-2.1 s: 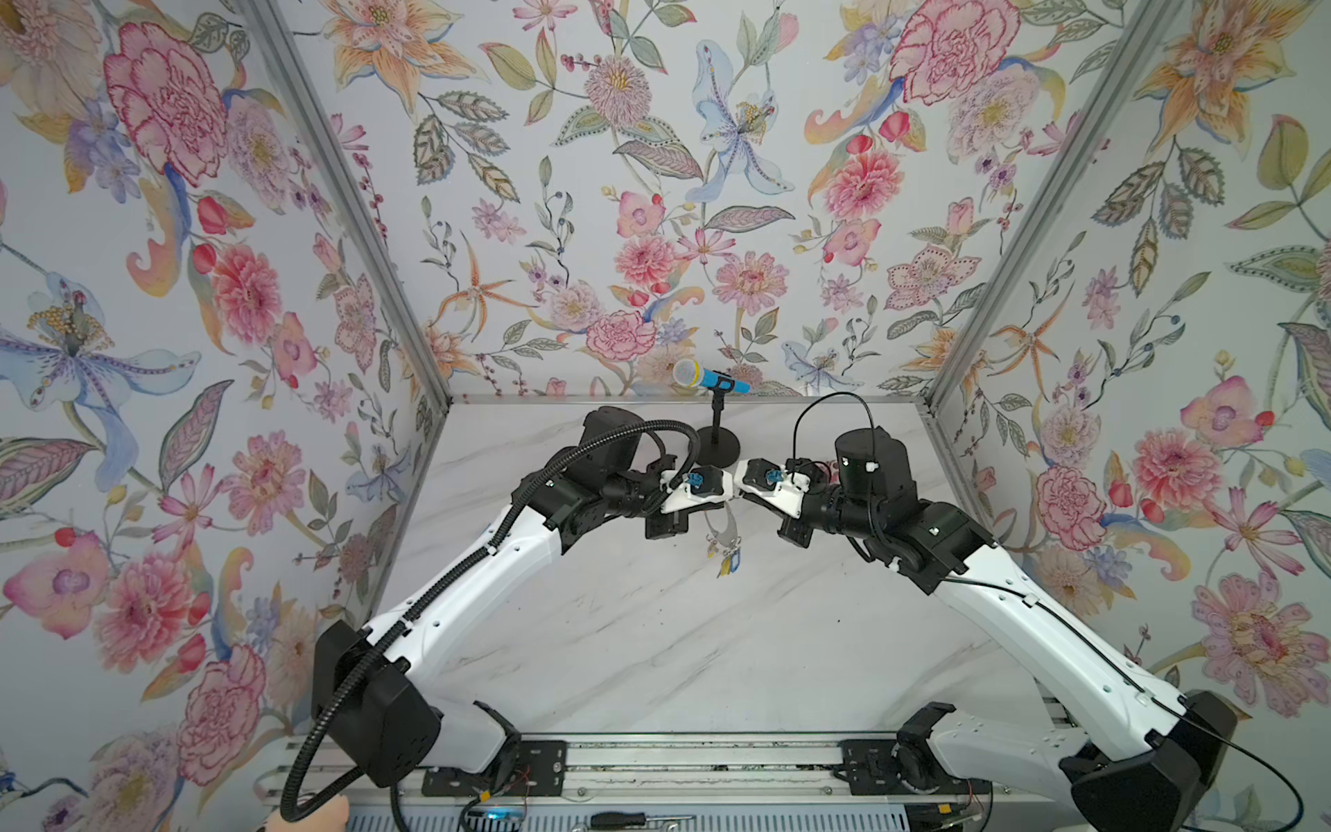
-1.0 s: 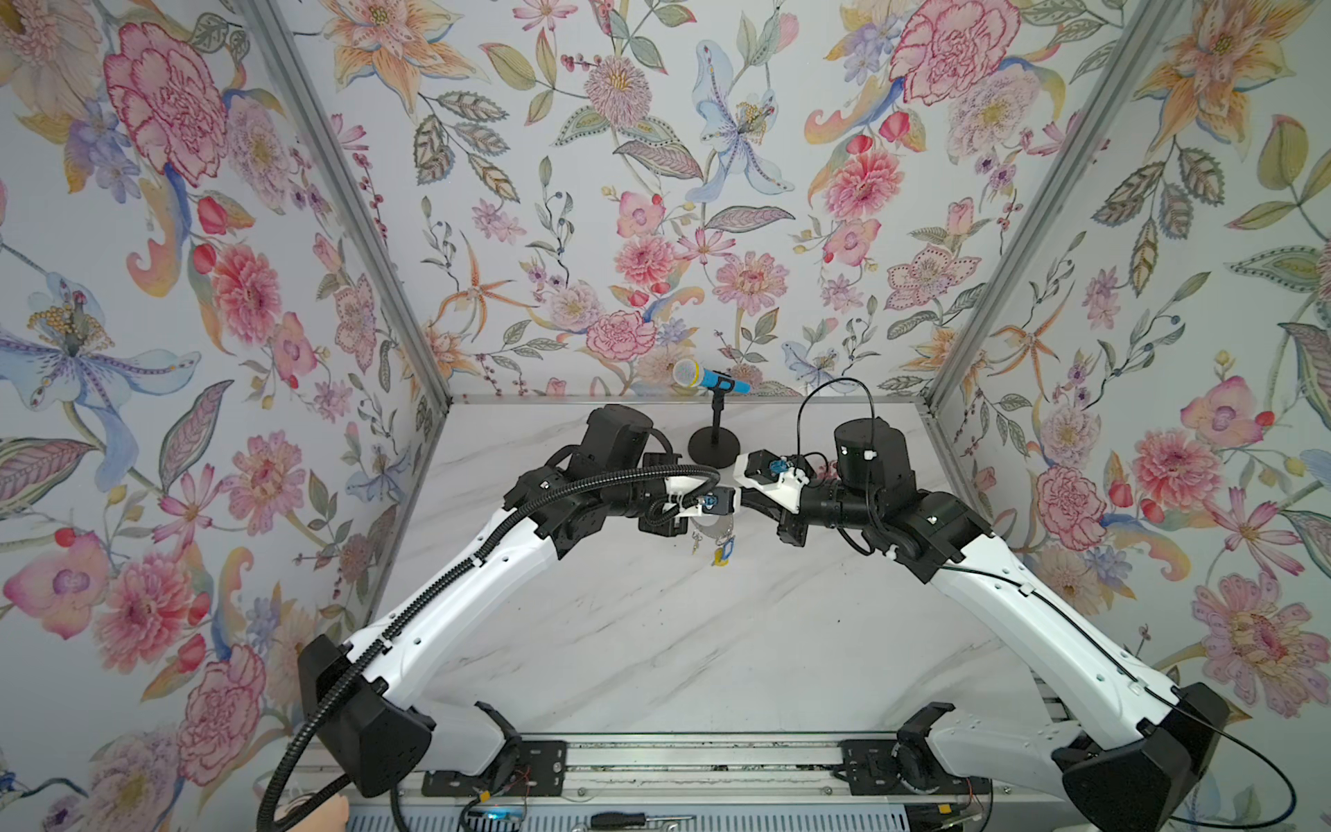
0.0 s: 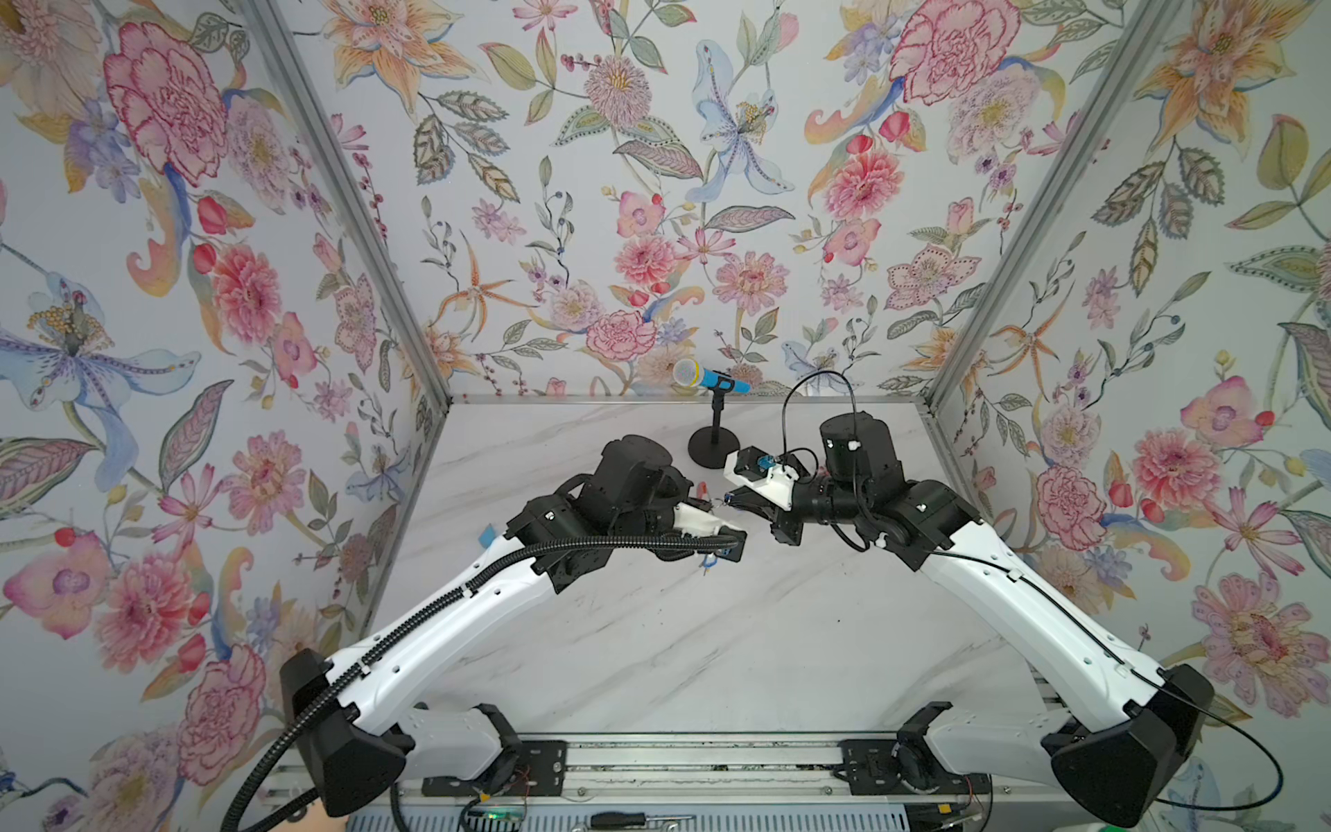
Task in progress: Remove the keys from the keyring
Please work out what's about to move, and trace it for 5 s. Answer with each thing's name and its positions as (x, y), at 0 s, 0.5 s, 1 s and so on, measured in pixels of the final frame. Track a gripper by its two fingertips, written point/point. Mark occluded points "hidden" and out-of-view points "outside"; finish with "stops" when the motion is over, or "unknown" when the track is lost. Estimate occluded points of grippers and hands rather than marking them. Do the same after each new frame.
key with blue tag: (709, 560) (716, 556) (724, 555) (721, 560) (718, 568) (717, 572) (715, 568) (724, 562) (732, 574) (729, 569) (726, 564)
key with yellow tag: (703, 568) (710, 564) (718, 565) (718, 570) (715, 578) (709, 580) (707, 578) (718, 568) (730, 589) (727, 579) (724, 570)

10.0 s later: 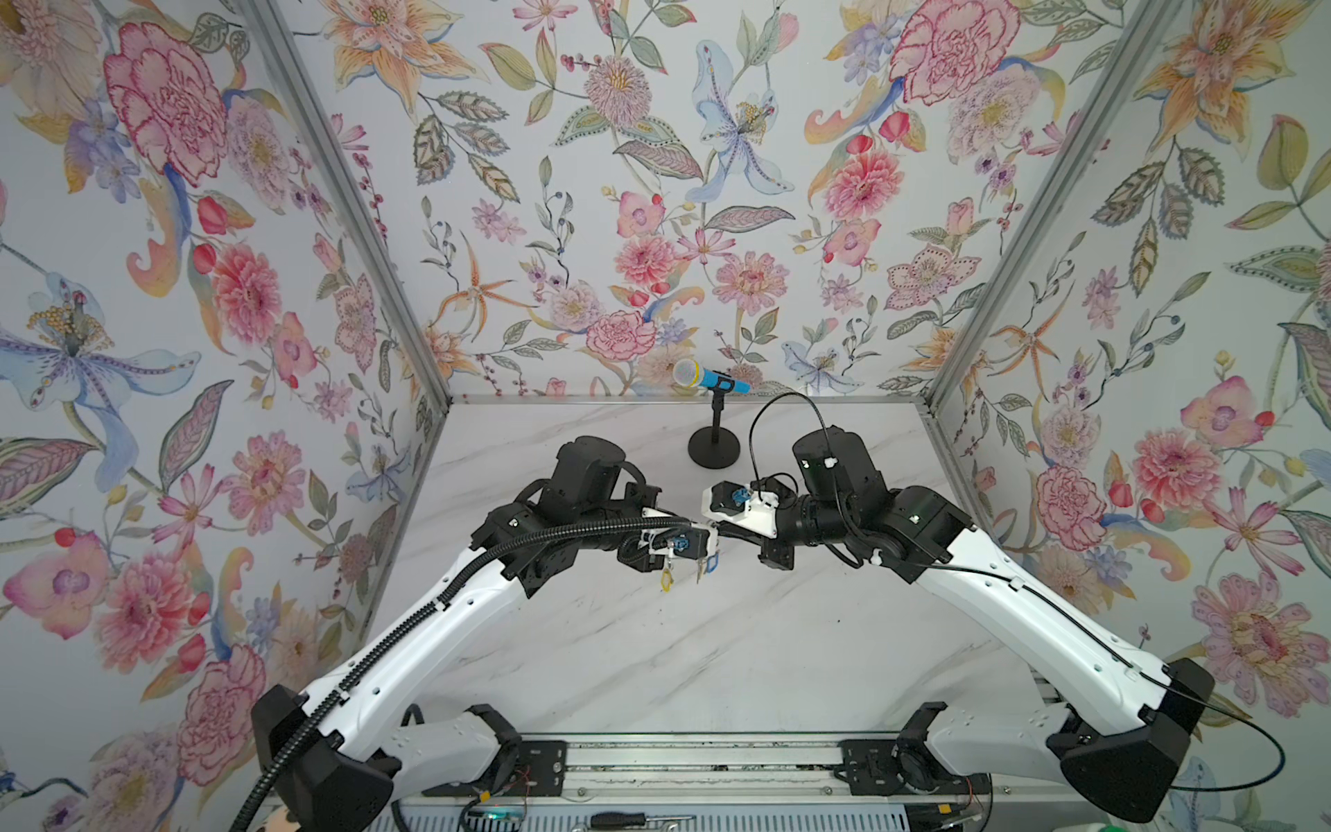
key with blue tag: (711, 562) (716, 553) (722, 549) (736, 561) (740, 572) (730, 584) (720, 595) (723, 591) (733, 589) (729, 583) (708, 561)
key with yellow tag: (699, 574) (702, 563) (708, 557) (726, 566) (733, 575) (724, 583) (715, 591) (724, 595) (736, 601) (727, 596) (698, 569)
small yellow-headed key: (668, 580) (671, 568) (679, 562) (704, 572) (715, 579) (704, 580) (693, 582) (691, 587) (701, 589) (711, 580) (688, 564)
robot's right gripper: (715, 529)/(715, 528) (720, 520)/(720, 519) (726, 515)/(726, 513) (722, 516)/(722, 515) (721, 530)/(721, 528) (724, 531)/(724, 530) (725, 532)/(725, 531) (721, 531)/(722, 530) (723, 529)/(723, 528) (727, 526)/(727, 525) (742, 514)/(742, 513)

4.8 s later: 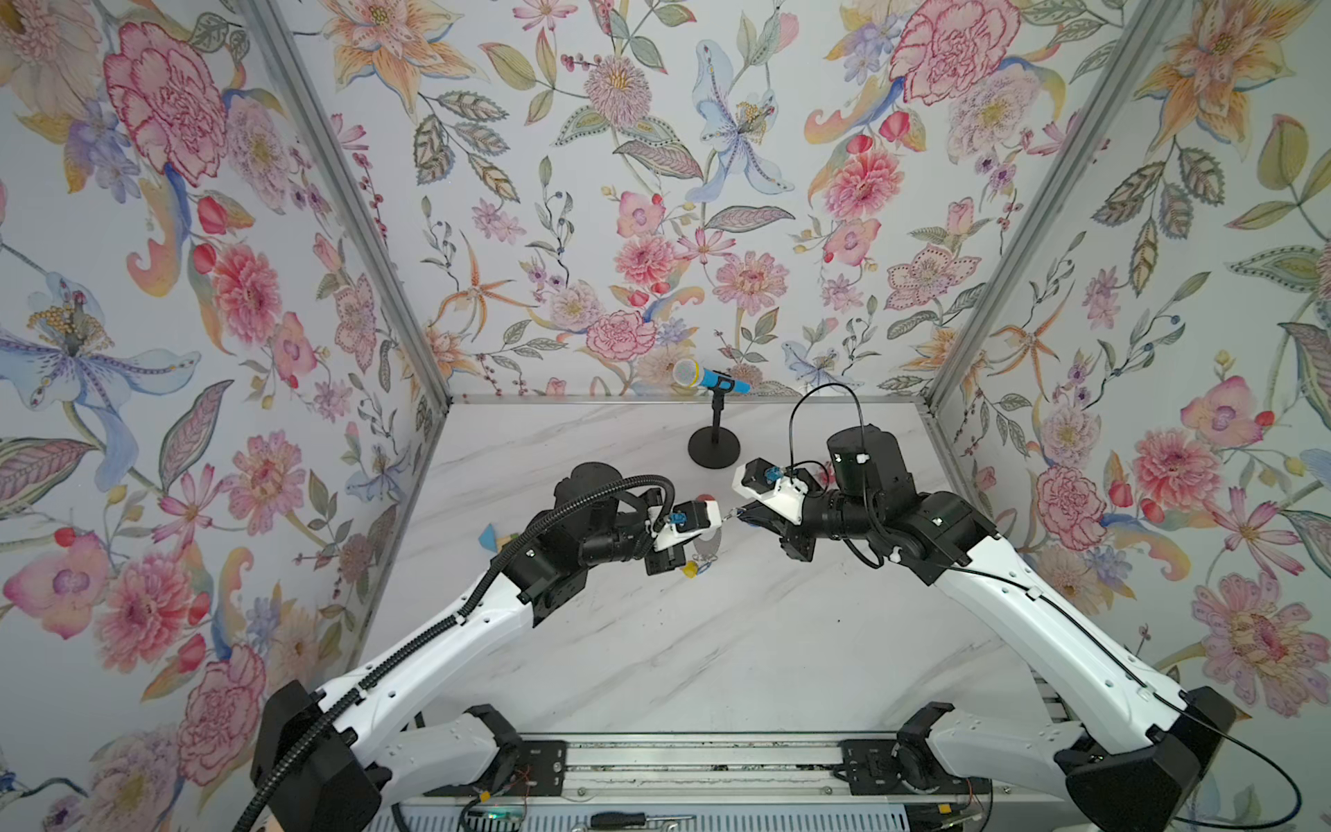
large metal keyring with red grip: (705, 539) (712, 535) (751, 540) (721, 543) (720, 534) (720, 529) (718, 527) (723, 522) (731, 521) (722, 512) (719, 520)
key with blue tag: (701, 564) (723, 556) (774, 579) (722, 573) (725, 564) (726, 559) (720, 554) (726, 551) (739, 557) (723, 546) (743, 555)
key with yellow tag: (691, 570) (714, 568) (771, 593) (720, 574) (714, 570) (715, 565) (715, 556) (722, 555) (728, 565) (708, 549) (745, 572)
small yellow-headed key: (688, 566) (688, 560) (757, 578) (703, 573) (706, 573) (707, 569) (700, 563) (708, 556) (716, 547) (703, 546) (728, 559)
robot's left gripper: (717, 523)/(717, 523) (720, 514)/(720, 515) (723, 519)/(726, 529) (731, 511)/(738, 536) (733, 507)/(739, 521) (735, 515)/(735, 515) (735, 506)/(735, 506) (742, 496)/(742, 496) (744, 488)/(744, 488) (742, 478)/(742, 478) (710, 484)/(710, 484)
robot's right gripper: (742, 514)/(742, 512) (741, 510)/(741, 509) (756, 509)/(756, 508) (750, 515)/(750, 514) (741, 517)/(741, 515) (742, 513)/(742, 511) (756, 504)/(756, 503) (749, 505)/(749, 504) (744, 501)/(744, 499) (742, 512)/(742, 511) (777, 493)/(777, 492)

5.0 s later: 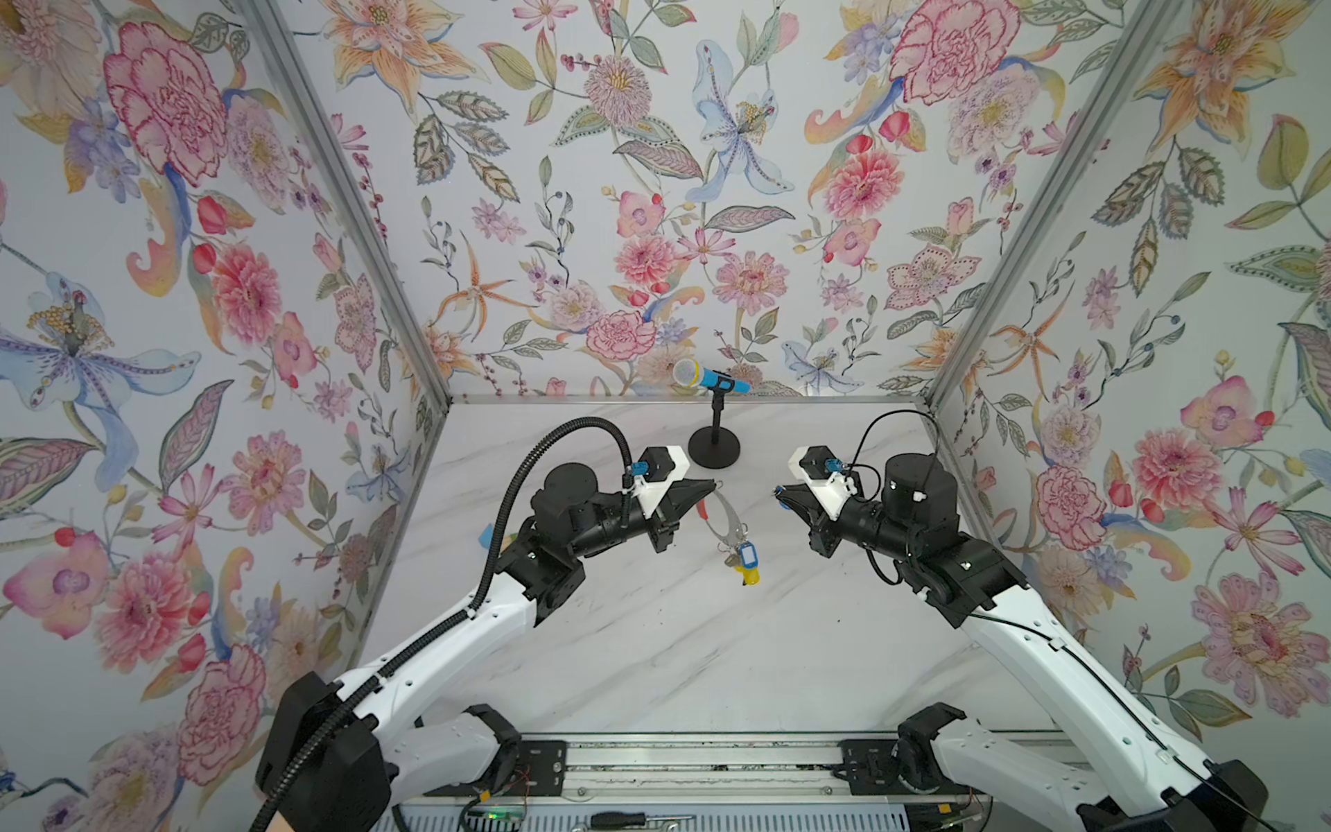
large metal keyring with red grip: (722, 520) (682, 520) (676, 524) (684, 530) (681, 526) (677, 522) stops
key with blue tag: (747, 555) (697, 543) (684, 549) (701, 568) (692, 565) (683, 562) (674, 560) (684, 549) stops
key with yellow tag: (749, 574) (693, 545) (680, 553) (703, 580) (693, 576) (683, 572) (674, 568) (681, 560) stops
small yellow-headed key: (732, 560) (663, 547) (668, 551) (693, 572) (684, 571) (676, 569) (668, 568) (668, 542) stops
robot's left gripper: (713, 484)/(713, 484) (688, 492)/(688, 492) (684, 498)/(684, 498) (676, 497)/(676, 497) (673, 493)/(673, 493) stops
robot's right gripper: (777, 493)/(777, 492) (763, 531)/(764, 531) (749, 556)/(753, 554) (736, 549)/(751, 541) (695, 567)/(707, 545) (680, 554)/(688, 539) (673, 550)/(681, 533) (674, 546)/(679, 536) stops

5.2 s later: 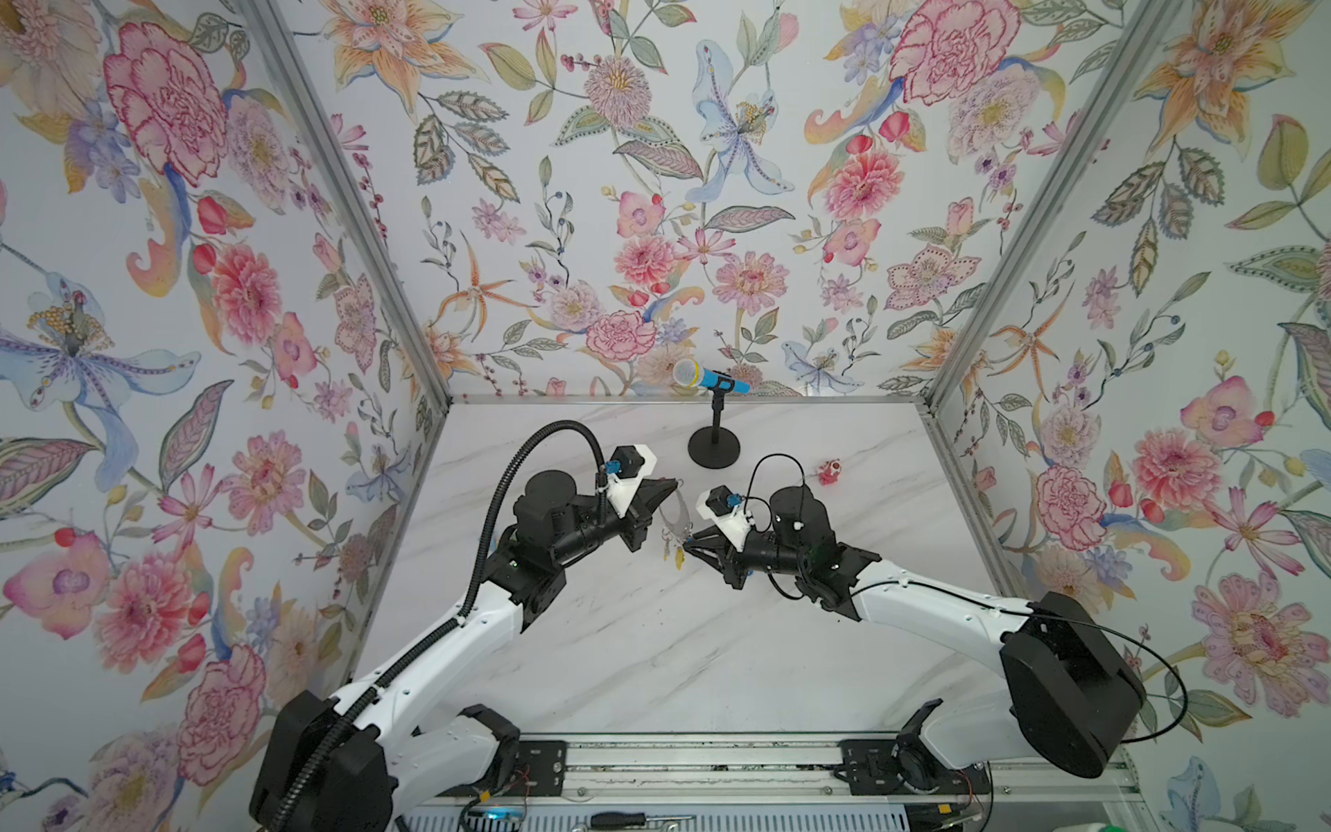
large metal keyring with red grip: (676, 516) (675, 515) (679, 514) (680, 507) (677, 502) (674, 504) (671, 505) (678, 512) (686, 522) (694, 525) (707, 535)
key with blue tag: (688, 547) (691, 543) (701, 539) (700, 535) (694, 533) (695, 531) (709, 534) (737, 552) stops
key with yellow tag: (680, 557) (683, 554) (693, 551) (692, 548) (684, 545) (685, 545) (681, 541) (696, 547) (717, 551) (721, 540) (742, 537)
small yellow-headed key: (668, 549) (674, 548) (677, 547) (673, 537) (677, 538) (671, 546) (665, 539) (668, 547) (683, 557) (693, 546) (728, 541)
robot's left gripper: (674, 483)/(674, 483) (674, 481)/(675, 482) (674, 482)/(674, 482) (678, 478)/(678, 478) (679, 474)/(680, 474) (679, 475)/(679, 475) (673, 476)/(673, 476) (671, 484)/(671, 484) (667, 488)/(679, 504) (680, 471)/(693, 498) (695, 484)/(702, 507)
robot's right gripper: (684, 546)/(687, 541) (683, 545)/(685, 542) (697, 545)/(699, 541) (699, 539)/(700, 535) (687, 540)/(690, 536) (686, 537)/(687, 536) (701, 539)/(702, 538) (720, 530)/(721, 529) (727, 514)/(728, 512) stops

